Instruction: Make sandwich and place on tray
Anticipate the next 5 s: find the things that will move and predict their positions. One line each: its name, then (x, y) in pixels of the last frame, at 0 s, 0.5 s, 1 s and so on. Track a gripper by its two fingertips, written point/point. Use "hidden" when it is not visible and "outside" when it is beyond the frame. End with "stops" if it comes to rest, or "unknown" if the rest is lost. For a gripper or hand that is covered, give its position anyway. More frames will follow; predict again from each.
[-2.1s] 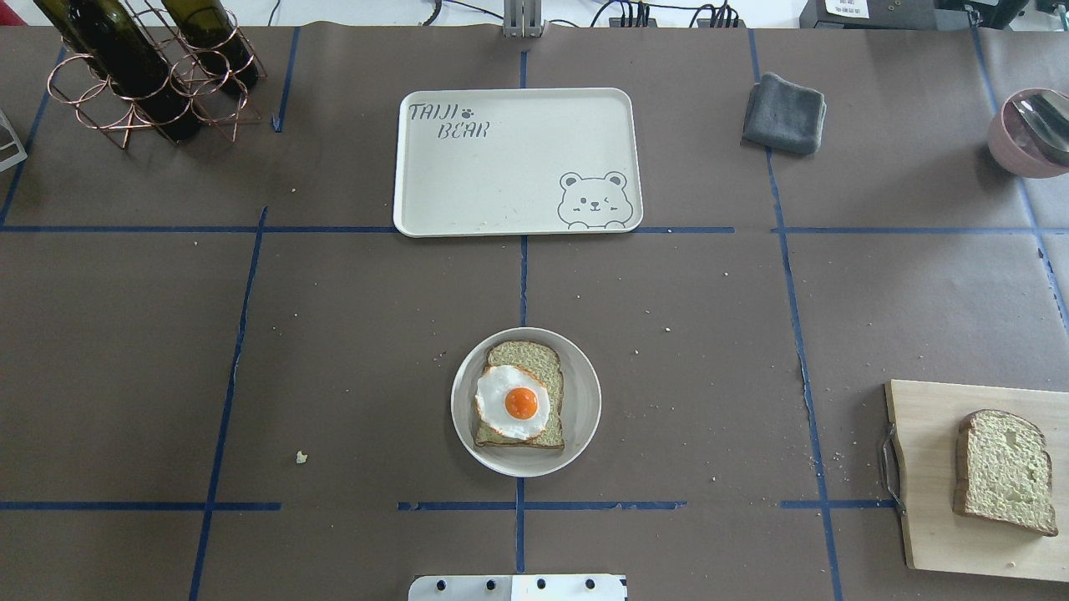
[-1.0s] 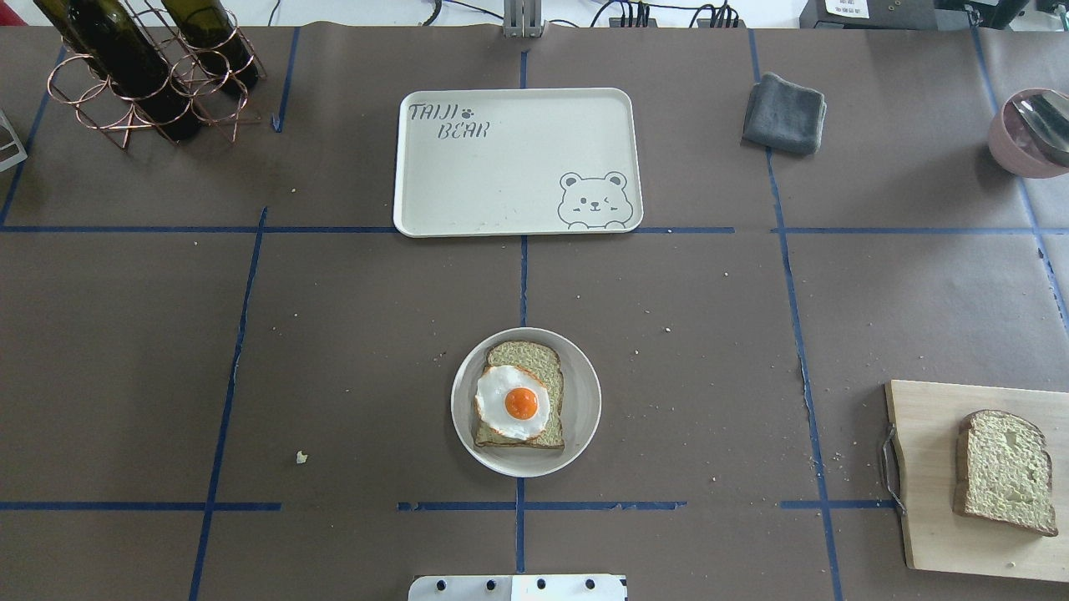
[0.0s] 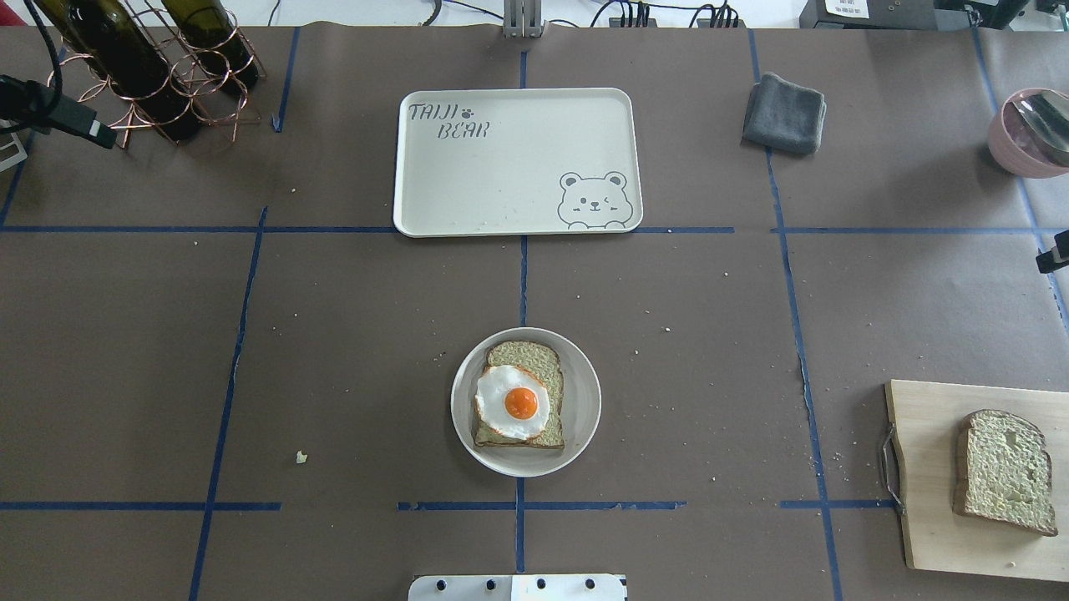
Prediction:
bread slice: (1006, 471) (1006, 471) (1006, 471) (1006, 471) (1006, 471) (1007, 472) (1021, 472) (987, 468) (933, 431) (874, 383) (788, 325)
robot's left gripper: (50, 125)/(108, 139) (156, 169)/(212, 174) (227, 198)/(283, 197) (238, 201)/(295, 199) stops
robot's right gripper: (1044, 265)/outside (1027, 334)/outside (1021, 402)/outside (1015, 445)/outside (1017, 468)/outside (1017, 476)/(1060, 480) (1027, 478)/(1040, 479) (1019, 472)/(1027, 472) (976, 434)/(979, 434) (912, 371)/(914, 371) (812, 291)/(814, 292)

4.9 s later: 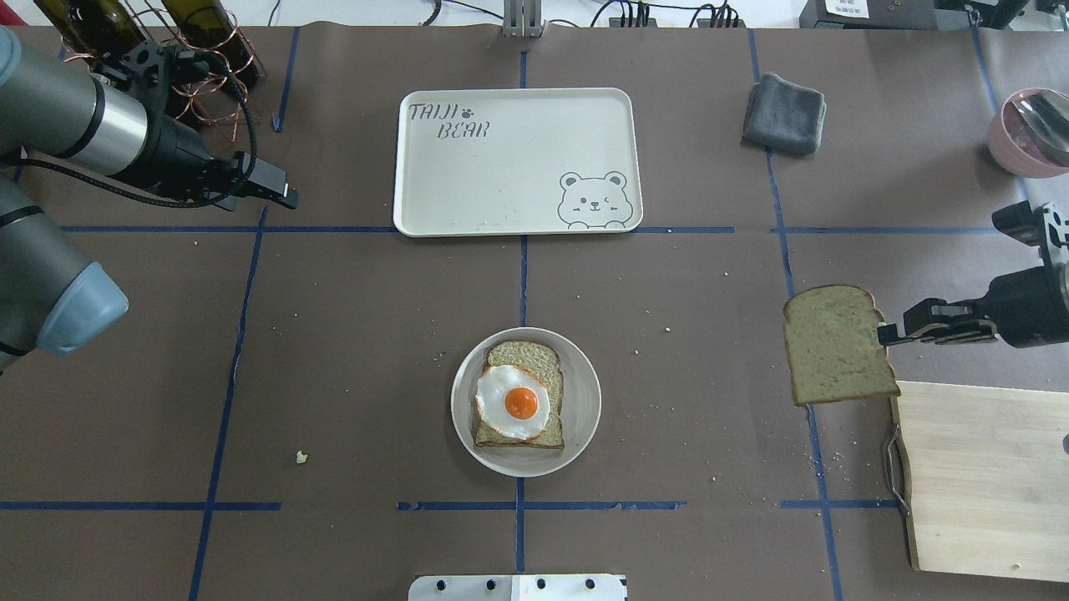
bread slice: (837, 346) (667, 294) (536, 353) (505, 389) (509, 389) (509, 388) (510, 387) (510, 387) (511, 387) (504, 385) (499, 384)
robot's left gripper: (237, 203)/(293, 202) (235, 206)/(291, 204) (234, 206)/(290, 204) (234, 207)/(291, 205) (238, 210)/(294, 207) (272, 230)/(328, 227) (342, 295)/(403, 289) (397, 362)/(451, 358) (426, 400)/(460, 398) (442, 407)/(471, 407) (457, 409)/(465, 408)
robot's right gripper: (846, 310)/(848, 311) (696, 278)/(699, 278) (571, 348)/(573, 348) (539, 388)/(542, 389) (543, 376)/(557, 379) (549, 352)/(593, 363) (621, 289)/(682, 306) (698, 267)/(765, 272) (741, 257)/(808, 259) (754, 255)/(822, 257) (759, 255)/(827, 258)

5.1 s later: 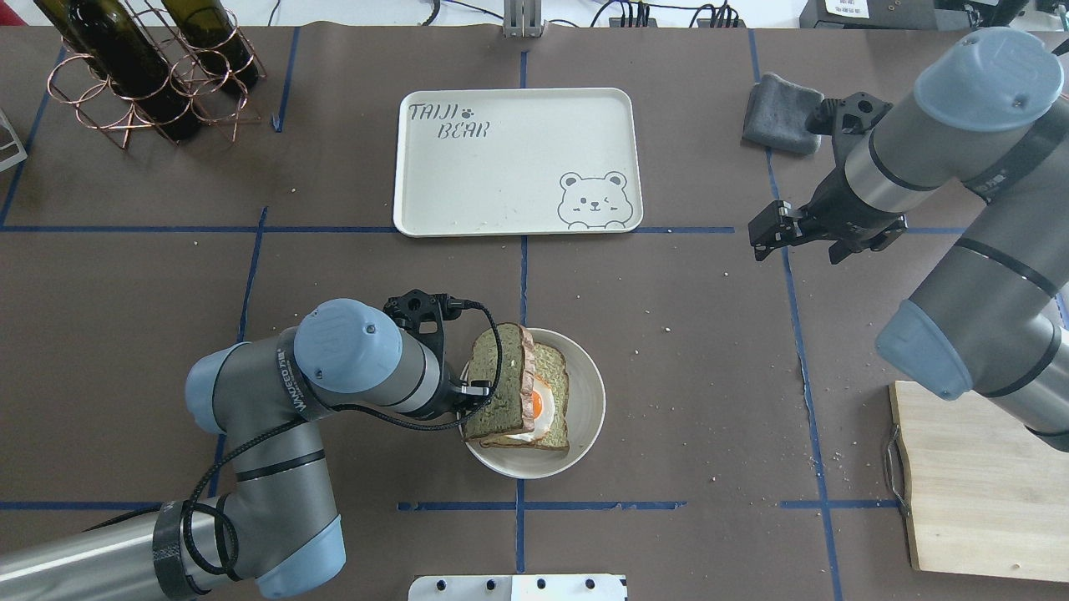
bread slice: (499, 384) (514, 377) (517, 348) (507, 305) (495, 211) (499, 149) (505, 130) (511, 140) stops
round white plate: (531, 402) (530, 395) (524, 366) (515, 324) (507, 230) (509, 163) (515, 140) (520, 151) stops
bread slice: (526, 397) (525, 391) (519, 362) (510, 321) (505, 229) (509, 165) (515, 143) (519, 154) stops
fried egg: (519, 402) (518, 395) (512, 365) (503, 323) (500, 228) (505, 164) (511, 143) (515, 153) stops
robot's left gripper: (459, 408)/(466, 408) (463, 404)/(466, 404) (454, 373)/(457, 373) (443, 334)/(446, 334) (441, 256)/(444, 255) (461, 199)/(463, 197) (475, 183)/(477, 181) (473, 197)/(479, 188) (394, 216)/(433, 183) (251, 178)/(314, 164) (55, 119)/(127, 138)
robot's right gripper: (759, 255)/(827, 258) (762, 257)/(830, 259) (766, 255)/(834, 258) (793, 249)/(862, 250) (862, 234)/(930, 229) (912, 223)/(979, 216) (955, 220)/(1022, 213) (975, 213)/(1043, 208) (985, 211)/(1054, 208) (1007, 219)/outside (1066, 211)/outside

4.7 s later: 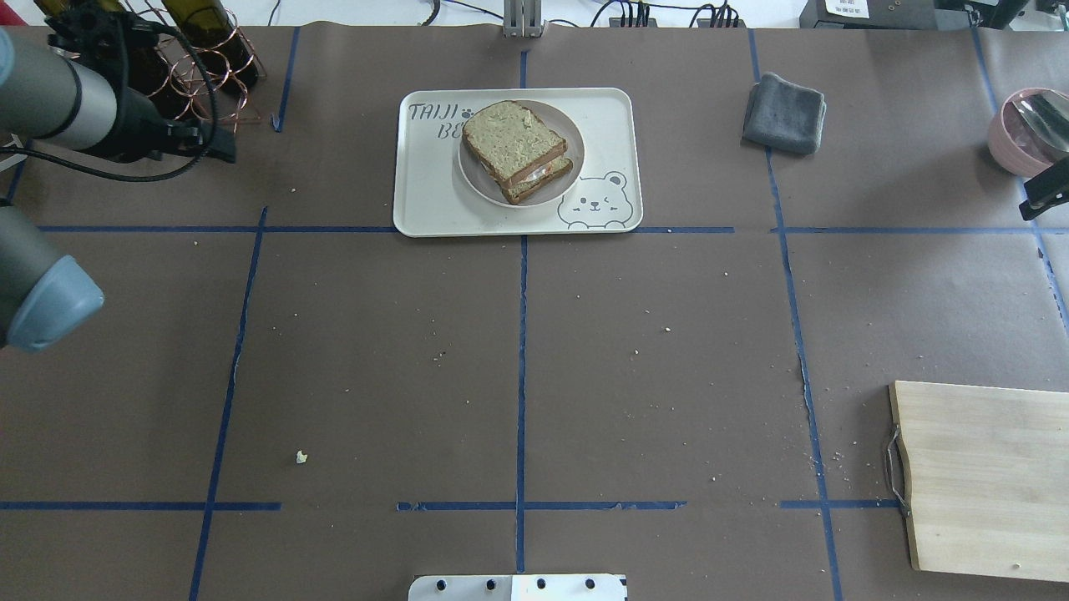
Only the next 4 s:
robot's left gripper: (163, 151)/(231, 153) outside/(51, 139) outside outside outside outside stops
robot's right gripper: (1025, 216)/outside outside outside outside outside outside outside stops

